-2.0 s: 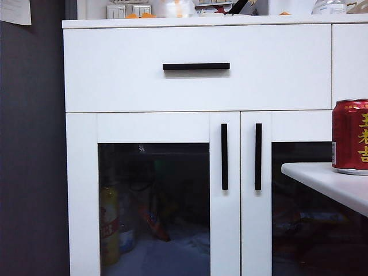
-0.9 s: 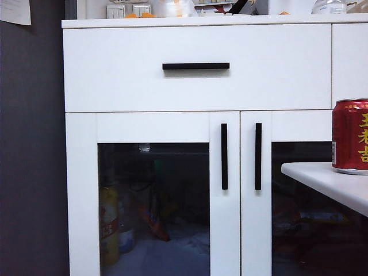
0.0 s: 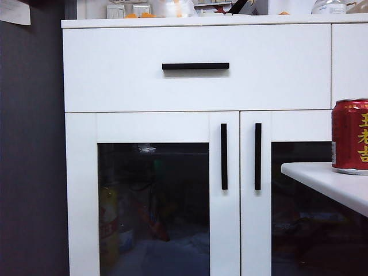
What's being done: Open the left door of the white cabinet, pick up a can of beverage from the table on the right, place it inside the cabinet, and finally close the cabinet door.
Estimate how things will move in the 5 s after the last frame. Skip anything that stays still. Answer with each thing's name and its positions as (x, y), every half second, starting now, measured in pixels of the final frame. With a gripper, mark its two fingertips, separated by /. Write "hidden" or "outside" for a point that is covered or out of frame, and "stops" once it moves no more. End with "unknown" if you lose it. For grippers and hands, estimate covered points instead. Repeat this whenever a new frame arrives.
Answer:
robot's left gripper: outside (175, 75)/(214, 59) (202, 123)/(239, 112) (217, 140)/(254, 132) (215, 146)/(251, 140) (215, 144)/(249, 139) (229, 143)/(232, 143) (230, 143)/(232, 143) (230, 143)/(232, 143) (232, 143)/(235, 143) (232, 145)/(234, 144)

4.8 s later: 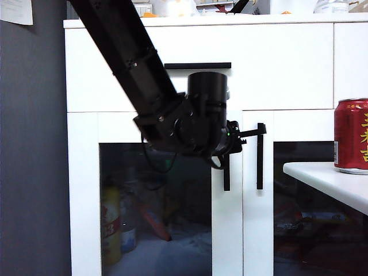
robot's left gripper: (233, 143)/(236, 143) (226, 148)/(228, 147) (222, 140)/(223, 140) (222, 143)/(222, 143) (222, 142)/(223, 142) (214, 138)/(253, 133) (210, 141)/(245, 137) (217, 147)/(231, 145) (219, 148)/(240, 146) (217, 155)/(254, 151) (222, 149)/(255, 144)
robot's right gripper: outside outside (306, 42)/(308, 42) outside outside outside outside outside stops

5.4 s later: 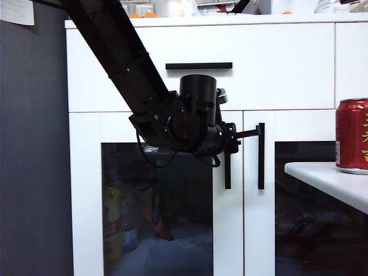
white cabinet door with glass panel: (158, 195) (156, 195) (154, 195) (153, 195) (153, 195) (153, 196) (153, 196) (153, 197) (153, 197) stops
robot's left gripper: (230, 146)/(233, 145) (232, 146)/(234, 145) (223, 145)/(225, 145) (219, 146)/(222, 145) (219, 147)/(222, 147) (219, 147)/(222, 147) (223, 147)/(225, 146) (219, 149)/(222, 149) (212, 149)/(215, 149) (209, 145)/(212, 145) (201, 145)/(204, 145)
robot's right gripper: outside/(343, 0) (340, 1)/(343, 2) (340, 2)/(342, 2) (340, 2)/(342, 2) (340, 1)/(342, 2) outside/(340, 0) (321, 22)/(323, 23) (303, 50)/(305, 51) (254, 91)/(256, 92) (235, 115)/(237, 116) (222, 120)/(223, 121)

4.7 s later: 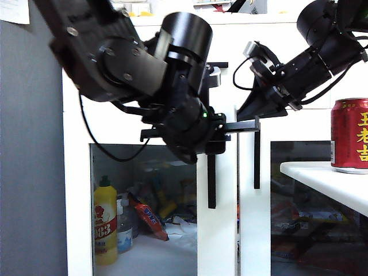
white cabinet door with glass panel: (151, 198) (150, 198) (149, 198) (149, 198) (147, 199) (132, 199) (58, 194) (29, 193) stops
robot's left gripper: (206, 146)/(209, 146) (200, 145)/(204, 145) (202, 146)/(206, 147) (199, 149)/(207, 149) (189, 146)/(244, 150) (90, 7)/outside outside outside outside outside outside
robot's right gripper: (232, 119)/(233, 120) (217, 120)/(218, 121) (215, 121)/(216, 122) (214, 121)/(215, 122) (212, 123)/(214, 124) (167, 119)/(169, 121) (27, 76)/(30, 79) outside outside (345, 57)/outside (343, 114)/outside

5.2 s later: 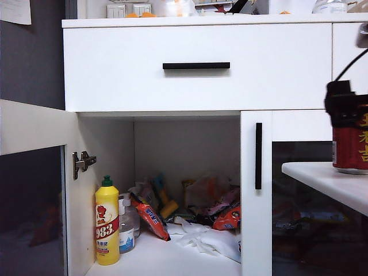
red beverage can: (354, 137) (354, 137) (354, 137) (353, 137) (340, 127) (257, 64) (199, 90) (147, 157) (123, 165) (115, 172) (132, 176)
robot's right gripper: (330, 115)/outside (332, 118)/outside (329, 124)/outside (335, 117)/outside (322, 114)/(361, 112) (239, 36)/(271, 41) (185, 90)/(212, 94) (131, 131)/(158, 134) (108, 141)/(135, 144) (102, 154)/(128, 155) (126, 162)/(150, 163)

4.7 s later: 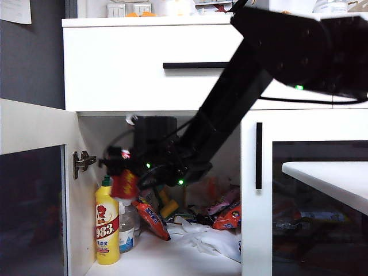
red beverage can: (126, 175) (136, 177) (144, 179) (145, 180) (145, 198) (137, 219) (129, 240) (124, 254) stops
robot's right gripper: (112, 156)/(137, 158) (139, 159)/(163, 160) (128, 162)/(153, 160) (134, 161)/(158, 160) (131, 152)/(163, 152) (122, 152)/(155, 153) (94, 150)/(131, 155) (73, 181)/(115, 181) (89, 172)/(133, 167) outside/(174, 1) outside

